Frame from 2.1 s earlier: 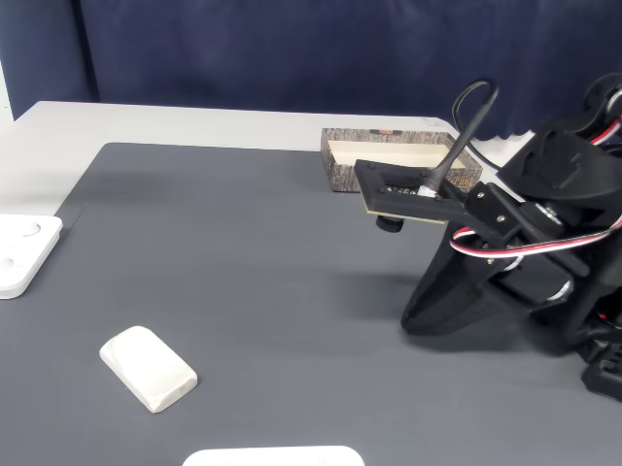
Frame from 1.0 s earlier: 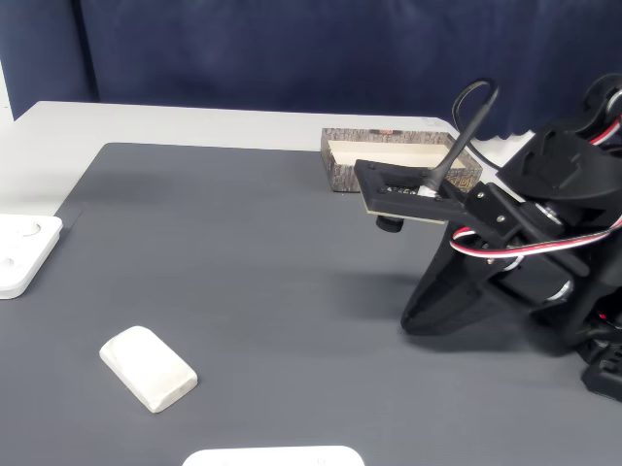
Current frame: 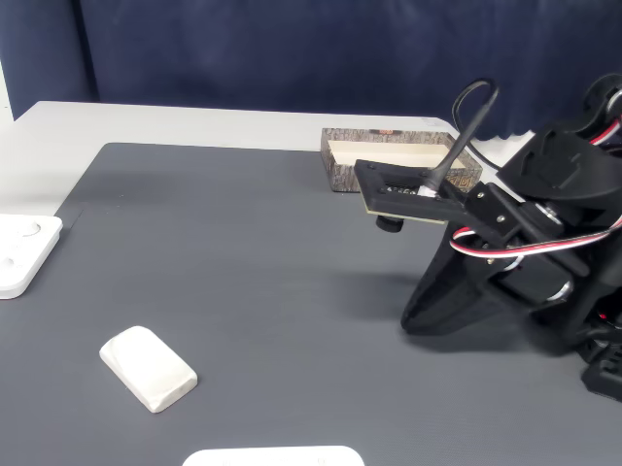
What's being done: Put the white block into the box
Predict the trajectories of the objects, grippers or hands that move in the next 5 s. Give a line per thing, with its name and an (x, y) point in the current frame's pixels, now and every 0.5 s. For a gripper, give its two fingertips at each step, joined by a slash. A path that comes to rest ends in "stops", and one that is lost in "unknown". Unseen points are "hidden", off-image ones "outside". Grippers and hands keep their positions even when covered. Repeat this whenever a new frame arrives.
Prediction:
gripper: (430, 344)/(430, 344) (446, 340)/(446, 340) (426, 304)/(425, 304) (367, 305)/(367, 305) (293, 314)/(292, 314) (230, 337)/(229, 337) (203, 354)/(202, 354) (168, 371)/(167, 371) (166, 378)/(166, 378) (169, 375)/(168, 375) (172, 370)/(172, 370)

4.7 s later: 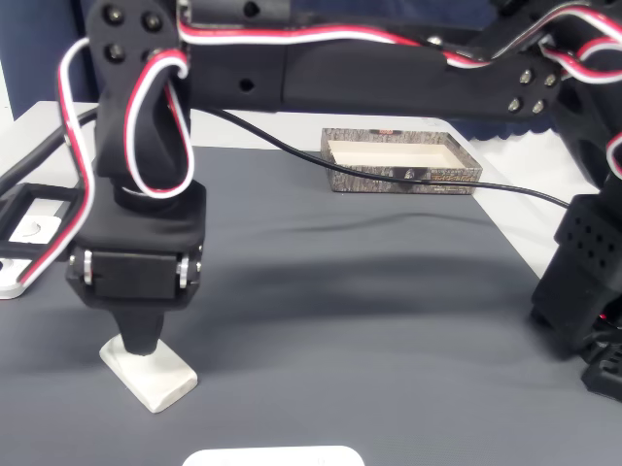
gripper: (173, 374)/(172, 374) (167, 365)/(167, 366) (158, 353)/(158, 354) (156, 345)/(153, 347) (177, 337)/(113, 381) (180, 334)/(110, 378) (184, 333)/(110, 376) (189, 335)/(112, 378) (192, 347)/(118, 392) (190, 354)/(116, 399) (191, 359)/(118, 403)

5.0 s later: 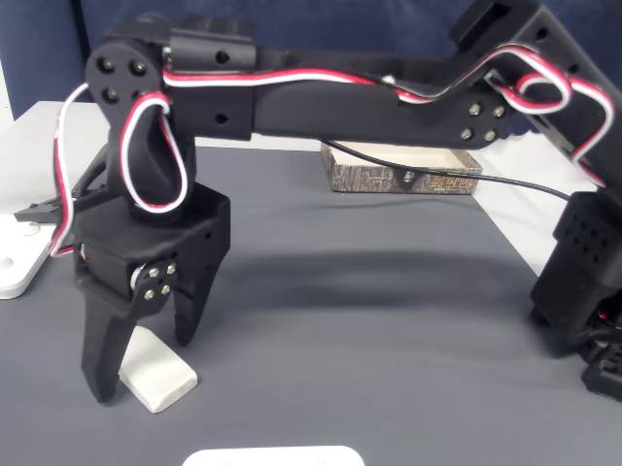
white block: (149, 369) (149, 369) (149, 369) (149, 369) (149, 369) (149, 369) (153, 365) (164, 361) (186, 344) (228, 265) (310, 182)
gripper: (191, 359)/(118, 403) (190, 359)/(119, 402) (190, 360)/(126, 399) (191, 360)/(128, 397) (182, 361)/(118, 398) (181, 366)/(120, 403) (180, 367)/(142, 390) (178, 368)/(151, 384) (212, 353)/(186, 370) (239, 271)/(212, 279) (329, 186)/(303, 185)

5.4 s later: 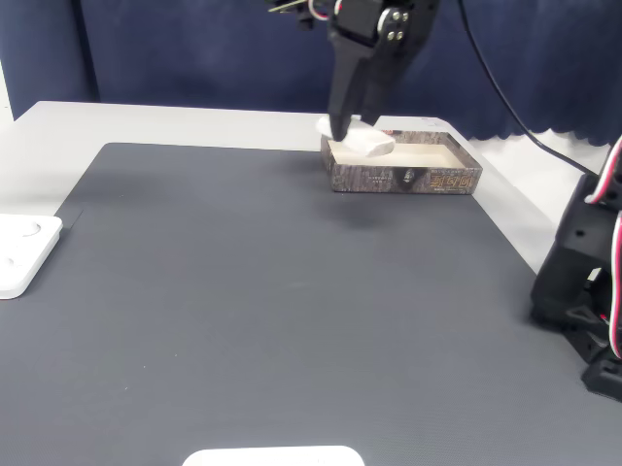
white block: (356, 135) (375, 137) (394, 139) (405, 140) (404, 138) (402, 136) (396, 152) (390, 158) (384, 161) stops
gripper: (364, 145)/(342, 138) (383, 123)/(374, 115) (401, 139)/(397, 132) (402, 141)/(400, 135) (397, 140)/(401, 134) (390, 134)/(402, 131) (387, 151)/(398, 149) (376, 152)/(388, 149) (374, 152)/(397, 144) (373, 148)/(404, 138) (371, 121)/(404, 110)

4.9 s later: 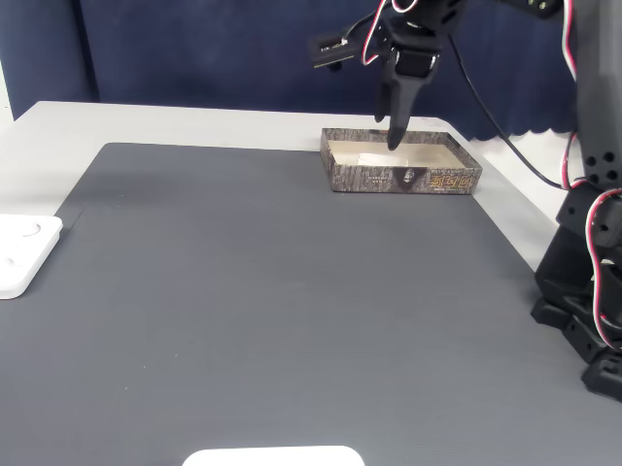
gripper: (371, 124)/(403, 113) (369, 103)/(392, 89) (363, 130)/(362, 120) (368, 187)/(368, 187) (404, 285)/(404, 285) (429, 315)/(428, 314) (427, 345)/(426, 344) (421, 353)/(420, 353) (437, 358)/(436, 358) stops

